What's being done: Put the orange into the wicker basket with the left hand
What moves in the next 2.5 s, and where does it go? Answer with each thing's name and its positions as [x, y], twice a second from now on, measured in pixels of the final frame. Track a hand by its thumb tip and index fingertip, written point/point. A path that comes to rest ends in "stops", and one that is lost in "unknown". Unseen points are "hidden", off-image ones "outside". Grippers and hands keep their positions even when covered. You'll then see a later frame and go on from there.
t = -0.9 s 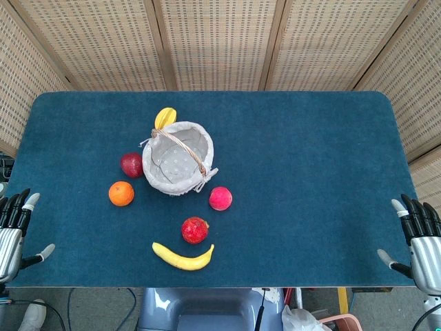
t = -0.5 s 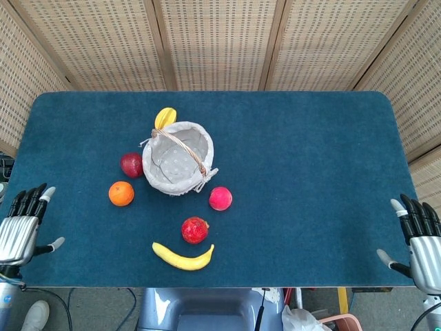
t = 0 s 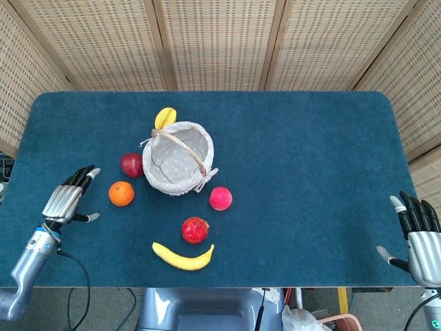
orange: [121, 194] [120, 196] [118, 179] [152, 155] [173, 176] [175, 176]
left robot hand: [97, 215]/[99, 170] [116, 212]/[119, 180] [124, 193]/[124, 165] [151, 174]/[154, 136] [164, 177]/[163, 126] [107, 181]/[91, 127]

